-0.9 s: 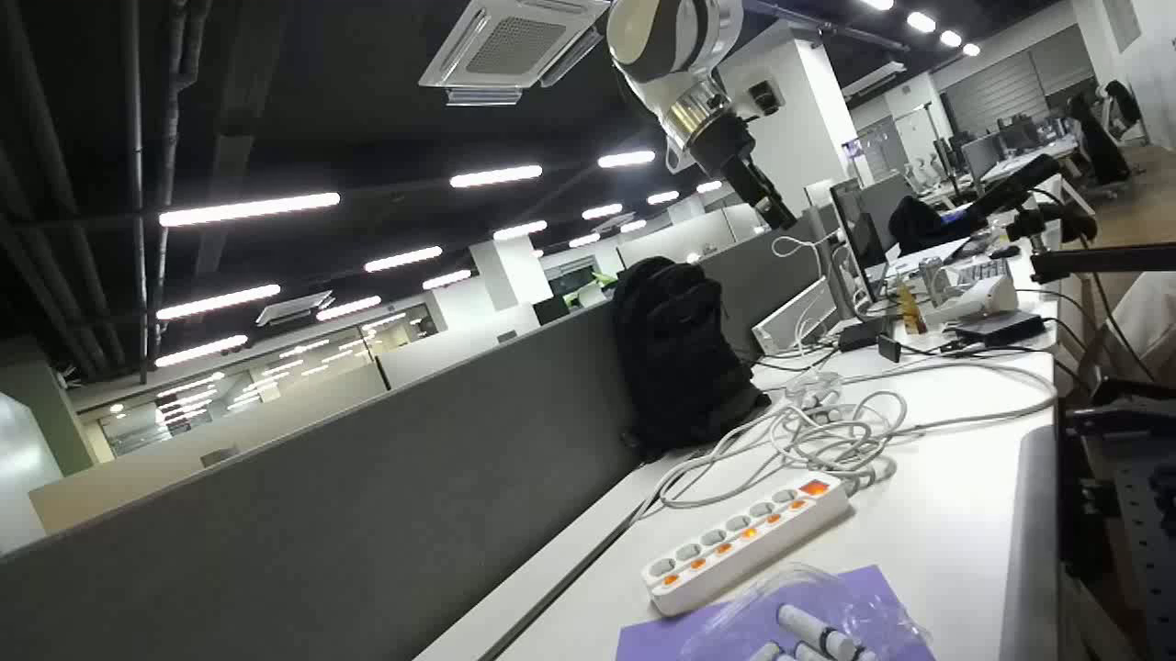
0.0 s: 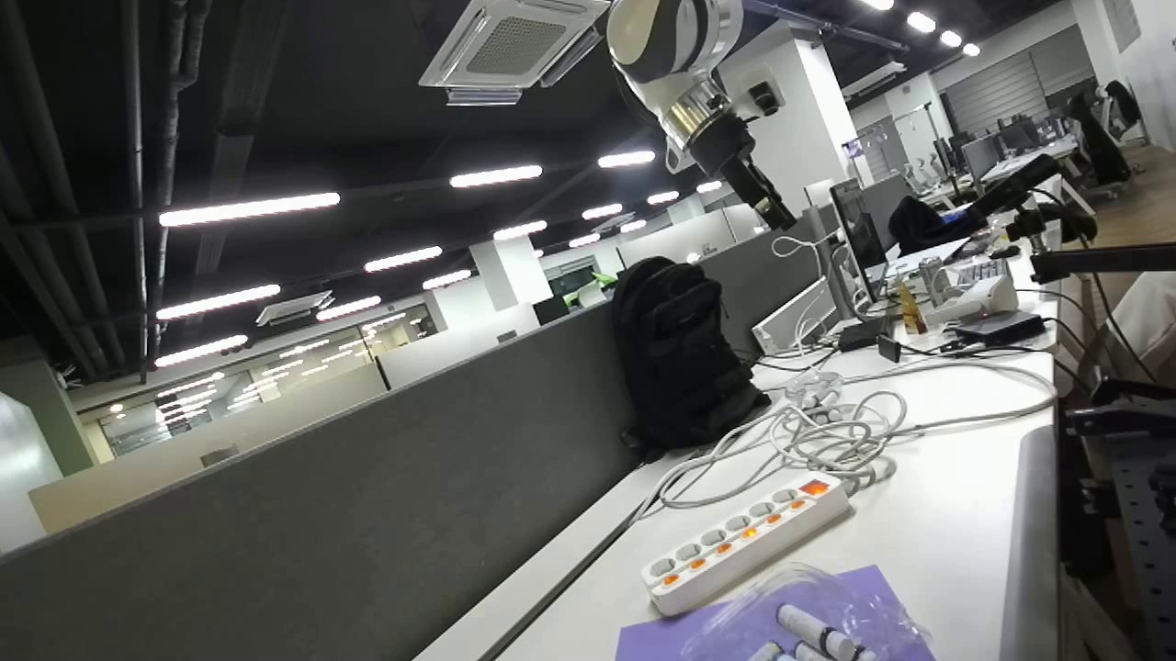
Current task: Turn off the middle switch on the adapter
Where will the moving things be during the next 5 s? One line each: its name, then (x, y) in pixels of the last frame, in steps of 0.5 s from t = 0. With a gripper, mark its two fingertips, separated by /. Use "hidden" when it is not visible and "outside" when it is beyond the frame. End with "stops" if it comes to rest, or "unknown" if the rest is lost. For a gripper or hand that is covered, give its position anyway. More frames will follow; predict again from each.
gripper: (789, 228)/(780, 226) (767, 247)/(761, 251) (745, 320)/(742, 330) (740, 383)/(740, 399) (743, 431)/(744, 441) (750, 444)/(750, 444) (762, 462)/(762, 462) (767, 491)/(768, 491) (765, 516)/(765, 516) (758, 526)/(758, 526) (741, 529)/(741, 530)

